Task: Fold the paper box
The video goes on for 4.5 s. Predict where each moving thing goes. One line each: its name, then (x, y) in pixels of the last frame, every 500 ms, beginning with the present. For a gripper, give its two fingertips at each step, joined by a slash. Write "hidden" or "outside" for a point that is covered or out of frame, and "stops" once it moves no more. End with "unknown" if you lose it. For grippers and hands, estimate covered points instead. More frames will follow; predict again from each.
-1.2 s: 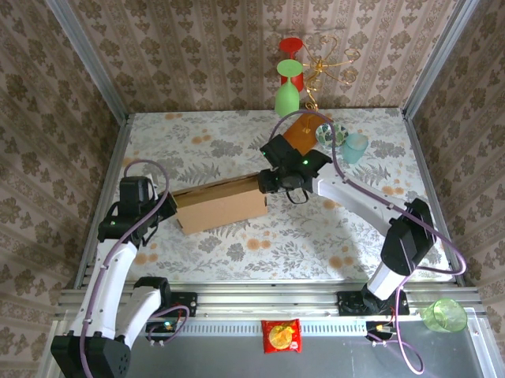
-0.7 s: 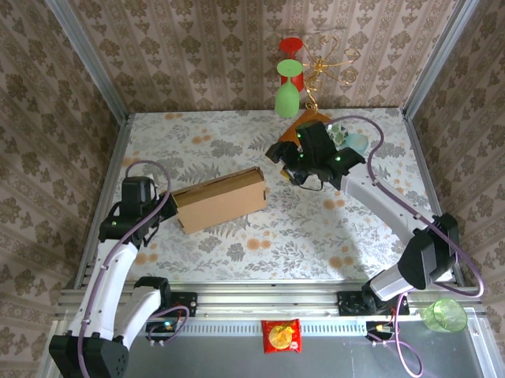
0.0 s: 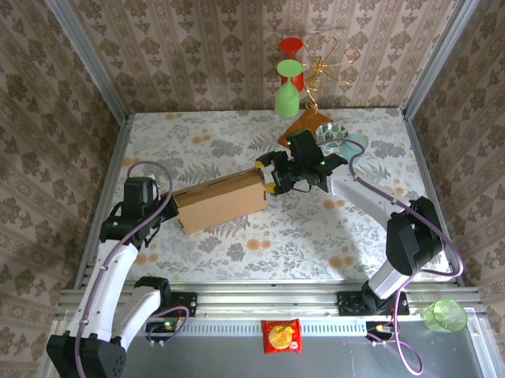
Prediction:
brown cardboard box: (220, 200) (219, 200) (219, 201) (219, 201) (224, 200) (242, 206) (260, 217) stops
robot's left gripper: (173, 204)/(173, 204) (171, 206)/(176, 204) (166, 211)/(177, 202) (166, 209)/(174, 201) (174, 206)/(175, 206) (200, 215)/(201, 214) (183, 220)/(205, 205) (145, 194)/(174, 186) (149, 186)/(177, 184) (146, 181)/(173, 178)
robot's right gripper: (257, 166)/(265, 185) (258, 173)/(263, 185) (258, 175)/(262, 184) (258, 175)/(262, 184) (260, 176)/(263, 184) (289, 191)/(293, 195) (320, 200)/(342, 219) (345, 200)/(375, 203) (339, 180)/(367, 181) (340, 176)/(368, 177)

